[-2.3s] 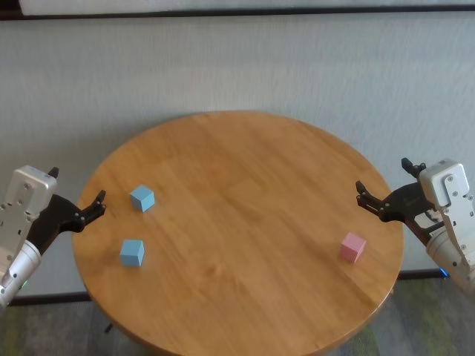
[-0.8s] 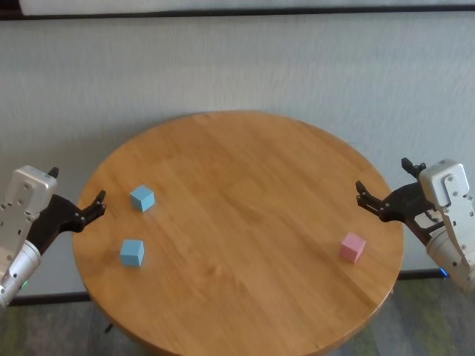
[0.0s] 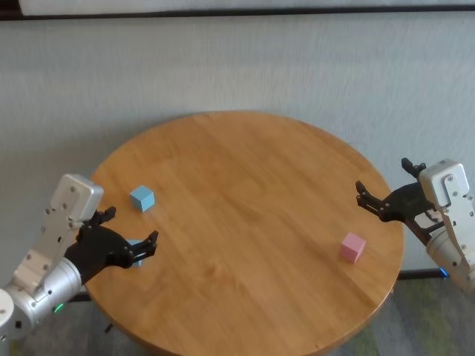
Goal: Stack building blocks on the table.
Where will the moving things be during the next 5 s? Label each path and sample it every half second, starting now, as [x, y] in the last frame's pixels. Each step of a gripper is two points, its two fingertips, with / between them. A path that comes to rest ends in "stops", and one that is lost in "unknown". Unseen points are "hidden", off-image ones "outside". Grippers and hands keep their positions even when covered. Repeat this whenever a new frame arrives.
left gripper: [114, 208]/[157, 232] [100, 215]/[145, 232] [98, 224]/[144, 234] [102, 230]/[148, 239] [104, 235]/[149, 244] [105, 235]/[149, 244] [104, 237]/[149, 246] [108, 238]/[151, 248] [112, 238]/[154, 249] [113, 241]/[152, 252] [119, 242]/[146, 250]

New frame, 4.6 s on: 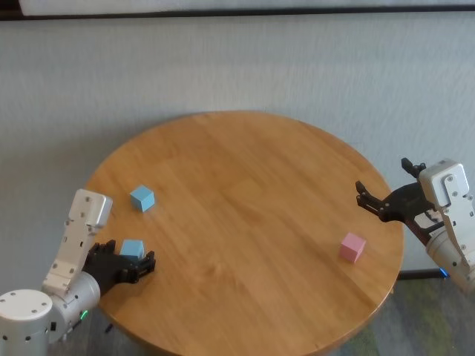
light blue cube: [132, 253] [131, 251] [131, 250] [154, 247] [193, 252] [210, 252] [222, 251] [232, 249] stops
left gripper: [114, 241]/[152, 252] [120, 243]/[145, 250] [121, 243]/[145, 250] [144, 239]/[167, 249] [185, 242]/[205, 258] [203, 241]/[223, 259] [215, 240]/[234, 258] [225, 238]/[243, 256] [226, 237]/[243, 255] stops

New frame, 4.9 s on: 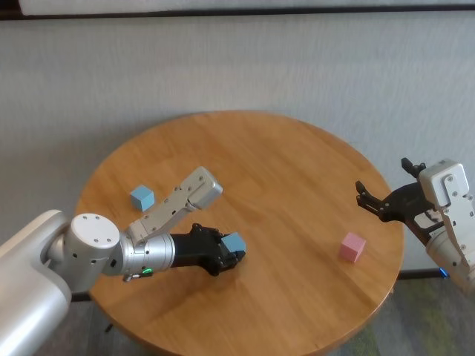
left gripper: [226, 235]/[244, 253] [229, 232]/[249, 258] [231, 220]/[255, 254] [189, 170]/[222, 200] [167, 149]/[204, 177] [157, 145]/[196, 173] [150, 142]/[189, 170] stops
right gripper: [358, 182]/[404, 159] [358, 182]/[404, 159] [358, 182]/[404, 159] [358, 182]/[404, 159] [358, 182]/[404, 159] [357, 182]/[403, 159] [356, 187]/[401, 164] [352, 212]/[390, 185] [349, 231]/[381, 202] [342, 239]/[374, 211] [335, 248]/[366, 220]

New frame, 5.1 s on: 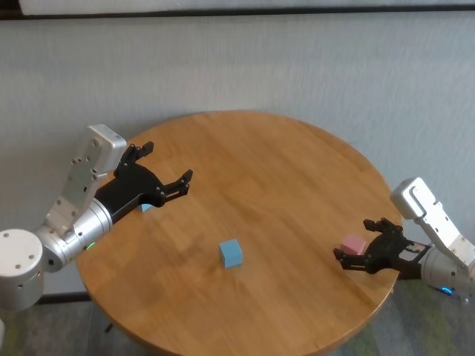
pink cube: [353, 247] [353, 247] [353, 247] [356, 245] [358, 243] [345, 233] [314, 226] [272, 230] [241, 233] [236, 240] [234, 240]
right gripper: [334, 250]/[364, 222] [335, 252]/[364, 224] [336, 250]/[363, 226] [339, 246]/[359, 228] [342, 243]/[358, 230] [329, 233]/[345, 220] [298, 226]/[315, 212] [256, 231]/[273, 216] [225, 233]/[243, 219] [220, 240]/[238, 226] [218, 240]/[237, 227]

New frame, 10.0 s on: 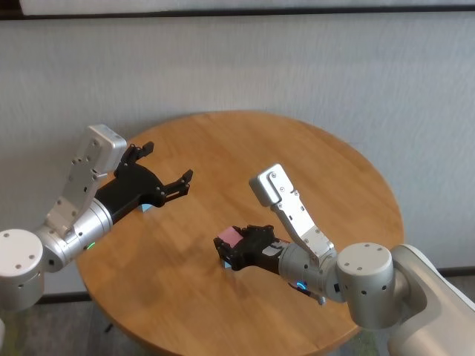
left gripper: [152, 143]/[191, 171] [152, 143]/[191, 171] [152, 143]/[191, 171] [152, 143]/[191, 171] [152, 143]/[191, 171] [152, 143]/[191, 171] [152, 143]/[191, 171] [152, 143]/[191, 171] [149, 148]/[188, 174] [140, 165]/[177, 188] [125, 170]/[161, 190]
right gripper: [215, 240]/[233, 227] [213, 238]/[235, 223] [210, 234]/[239, 213] [206, 230]/[243, 203] [225, 201]/[266, 176] [244, 173]/[289, 149] [255, 156]/[303, 133] stops

